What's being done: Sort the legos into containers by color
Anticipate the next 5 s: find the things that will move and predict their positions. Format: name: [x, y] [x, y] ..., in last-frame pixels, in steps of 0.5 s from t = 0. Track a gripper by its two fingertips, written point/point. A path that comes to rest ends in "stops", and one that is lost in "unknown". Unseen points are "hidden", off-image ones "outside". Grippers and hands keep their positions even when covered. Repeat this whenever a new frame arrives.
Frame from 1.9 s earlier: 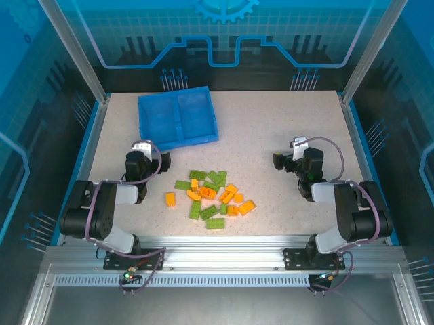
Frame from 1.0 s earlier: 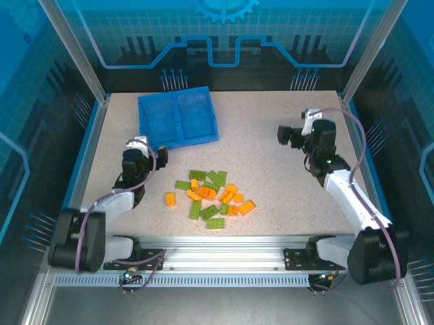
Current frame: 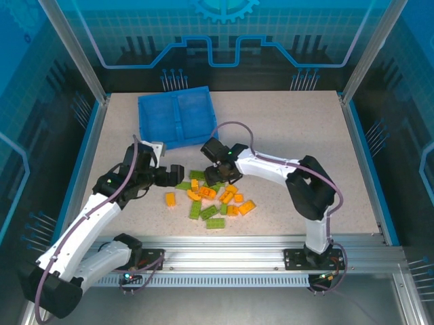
orange lego brick: [170, 199] [170, 199] [170, 199] [170, 199] [170, 199] [170, 199] [171, 200] hidden [161, 126] [163, 127] [165, 128]
robot's left gripper: [156, 168]/[180, 170] [156, 168]/[180, 171] [155, 167]/[179, 171] [152, 168]/[177, 165] [153, 178]/[175, 168] [153, 198]/[174, 185] [166, 203]/[176, 198] [158, 155]/[165, 152] [156, 124]/[163, 122] [156, 126]/[165, 122] [148, 114]/[158, 109]
robot's right gripper: [212, 180]/[226, 175] [212, 182]/[220, 178] [212, 165]/[218, 162] [193, 114]/[200, 111] [186, 123]/[197, 118] [202, 127]/[218, 120] [227, 176]/[249, 172] [225, 173]/[247, 169] [229, 171]/[251, 166] [238, 172]/[261, 168] [230, 174]/[254, 170]

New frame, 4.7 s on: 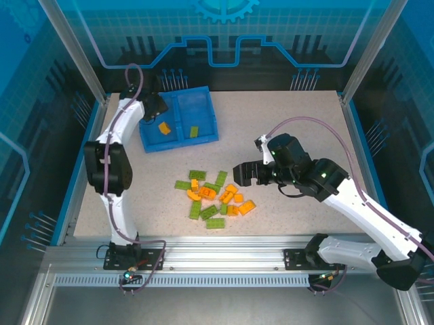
small orange lego brick: [195, 185] [195, 185] [195, 185] [195, 185] hidden hidden [162, 136] stops
robot's left gripper: [152, 115]/[161, 109] [159, 128]/[171, 125] [185, 180]/[198, 178] [190, 184]/[199, 183] [187, 169]/[193, 168] [157, 128]/[162, 126] [158, 134]/[164, 132] [154, 120]/[163, 116] [165, 156]/[180, 162] [164, 165]/[183, 180] [165, 169]/[182, 189]
robot's right gripper: [236, 172]/[259, 168] [222, 178]/[246, 173] [220, 179]/[243, 176] [227, 181]/[251, 178] [228, 179]/[252, 177] [229, 178]/[253, 176] [234, 176]/[258, 174] [229, 179]/[252, 175] [198, 179]/[212, 163] [195, 182]/[201, 172] [193, 162]/[197, 157]

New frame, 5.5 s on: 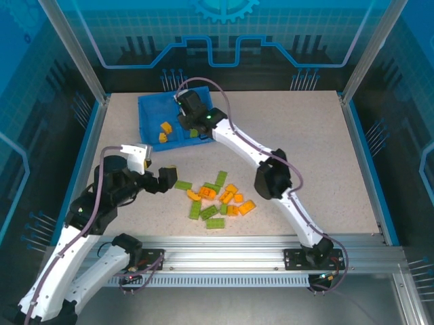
green lego brick: [183, 185] [183, 185] [183, 185] [183, 186] [182, 186] [182, 187] hidden hidden hidden hidden [205, 118]
robot's left gripper: [151, 161]/[175, 168] [148, 166]/[172, 164] [150, 187]/[169, 170] [170, 202]/[185, 182] [178, 196]/[187, 185] [174, 195]/[179, 190] [156, 138]/[162, 134] [158, 127]/[163, 123] [188, 104]/[193, 101] [195, 122]/[205, 118] [197, 107]/[211, 103]
robot's right gripper: [184, 117]/[190, 114] [185, 128]/[196, 123] [193, 116]/[205, 110] [208, 171]/[226, 157] [213, 177]/[232, 165] [214, 177]/[233, 165] [217, 175]/[236, 163] [222, 176]/[242, 164] [225, 175]/[245, 164] [233, 176]/[254, 165] [233, 177]/[255, 168]

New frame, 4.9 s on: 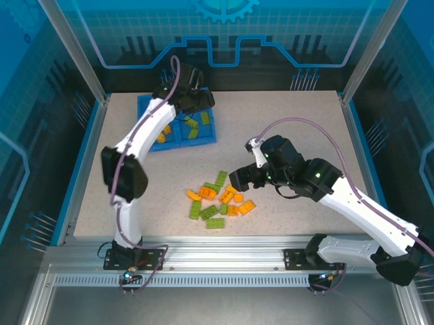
large orange lego piece: [207, 193] [207, 193] [207, 193] [207, 193] [193, 174] [177, 150] [160, 126] hidden hidden hidden [155, 134]
robot's left gripper: [197, 107]/[210, 103] [192, 159]/[206, 163] [194, 183]/[215, 191] [198, 191]/[217, 198] [199, 190]/[212, 195] [169, 137]/[185, 136] [149, 122]/[161, 116] [147, 117]/[163, 108] [165, 125]/[184, 126] [177, 188]/[186, 214] [179, 200]/[182, 229]
robot's right gripper: [233, 176]/[255, 166] [236, 177]/[258, 171] [239, 177]/[262, 171] [244, 176]/[268, 171] [245, 177]/[269, 172] [241, 177]/[263, 172] [242, 177]/[264, 172] [243, 177]/[265, 172] [231, 170]/[252, 171] [212, 170]/[228, 171] [216, 177]/[226, 178]

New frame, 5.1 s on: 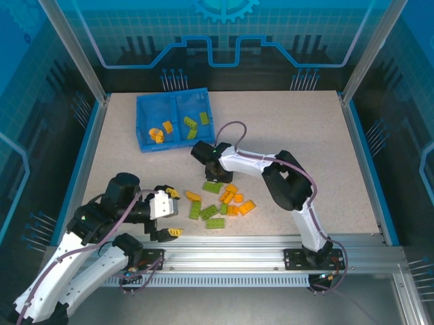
curved orange lego brick: [193, 196] [193, 196] [193, 196] [193, 196] [193, 196] [193, 196] [192, 195] [185, 192] hidden hidden hidden
robot's left gripper: [180, 199]/[182, 229] [174, 181]/[185, 208] [144, 166]/[170, 173] [138, 177]/[163, 172] [154, 184]/[175, 173] [179, 202]/[196, 186] [190, 202]/[198, 195] [178, 177]/[183, 174] [148, 125]/[152, 123] [149, 115]/[158, 110] [151, 114]/[160, 109]
robot's right gripper: [216, 178]/[225, 178] [212, 152]/[220, 153] [180, 118]/[188, 115] [176, 122]/[187, 118] [183, 114]/[198, 109] [222, 169]/[240, 153] [235, 190]/[255, 179] [231, 191]/[251, 180] [230, 188]/[251, 177] stops

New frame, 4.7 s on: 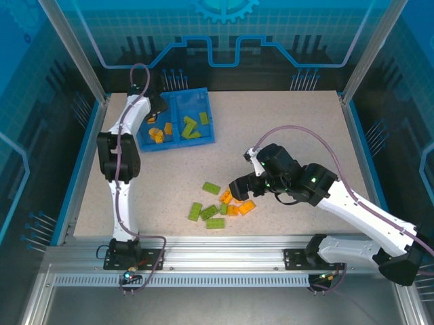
green lego brick: [212, 188] [212, 188] hidden hidden hidden hidden hidden hidden [184, 135] stops
green lego brick: [195, 211] [195, 211] [195, 211] [195, 211] [195, 211] [195, 211] [195, 211] [195, 211] [195, 211] [196, 204] [197, 191]
robot's left gripper: [149, 115]/[158, 109] [166, 110]/[177, 107] [179, 181]/[188, 200] [183, 197]/[184, 227] [186, 193]/[187, 224] [171, 167]/[189, 188] [154, 173]/[175, 168] [154, 181]/[173, 168] [167, 190]/[184, 182] [187, 200]/[203, 199] [189, 207]/[203, 206]
robot's right gripper: [233, 186]/[255, 176] [226, 189]/[248, 177] [215, 193]/[231, 178] [209, 192]/[219, 179] [213, 191]/[217, 185] [195, 150]/[200, 146] [184, 124]/[189, 123] [185, 132]/[194, 130] [191, 124]/[204, 120] [231, 171]/[253, 162] [237, 172]/[260, 164]

